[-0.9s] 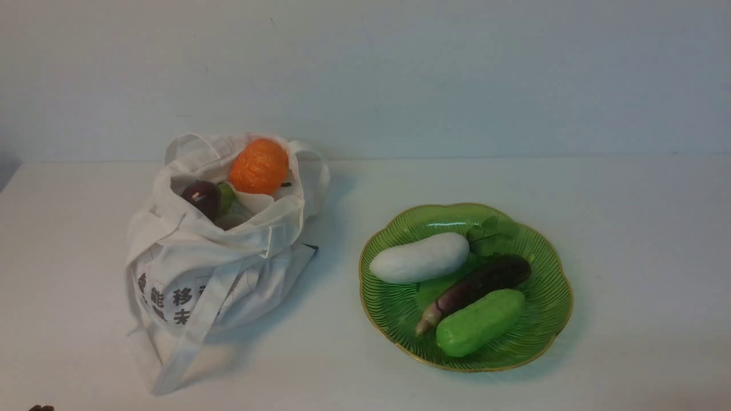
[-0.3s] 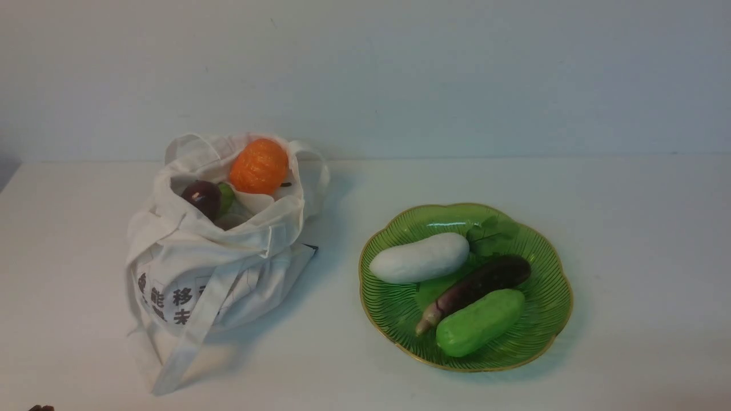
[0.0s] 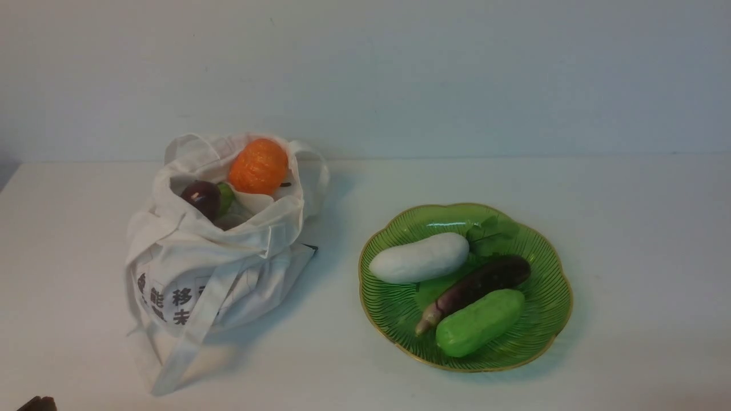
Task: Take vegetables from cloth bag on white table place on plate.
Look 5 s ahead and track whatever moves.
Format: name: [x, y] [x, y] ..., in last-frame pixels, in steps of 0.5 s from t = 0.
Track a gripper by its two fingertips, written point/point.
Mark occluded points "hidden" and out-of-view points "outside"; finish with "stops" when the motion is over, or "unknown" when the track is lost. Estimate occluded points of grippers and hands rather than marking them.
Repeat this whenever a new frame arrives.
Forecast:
purple eggplant with green stem: [206, 215] [206, 215] [206, 215] [206, 215] [206, 215] [226, 193] [253, 166] [279, 139] [412, 226] [411, 258] [468, 277]
robot's left gripper: outside outside outside [181, 168]/[181, 168] [217, 178]/[221, 179] [192, 188]/[230, 205] [191, 168]/[219, 180] [271, 79]/[301, 86] [430, 173]/[456, 191] [430, 216]/[453, 235] [426, 207]/[464, 238]

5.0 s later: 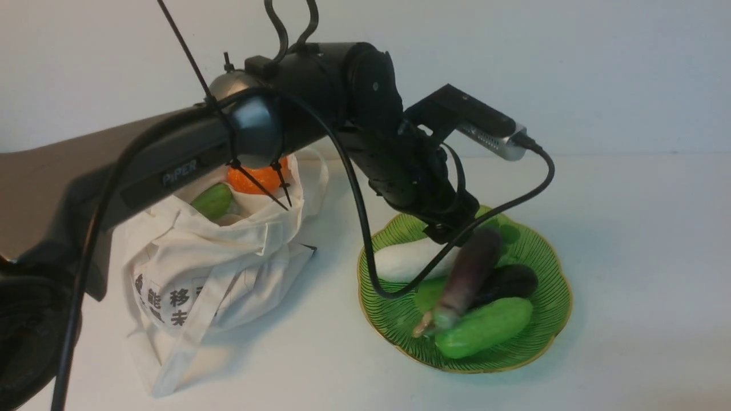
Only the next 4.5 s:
purple eggplant with green stem: [468, 277] [463, 276] [458, 274] stops
robot's left gripper: [426, 207]/[464, 238] [413, 192]/[440, 212] [342, 26]/[342, 26] [179, 144]/[179, 144] [69, 276]/[69, 276] [6, 317]/[6, 317] [42, 410]/[42, 410] outside stops

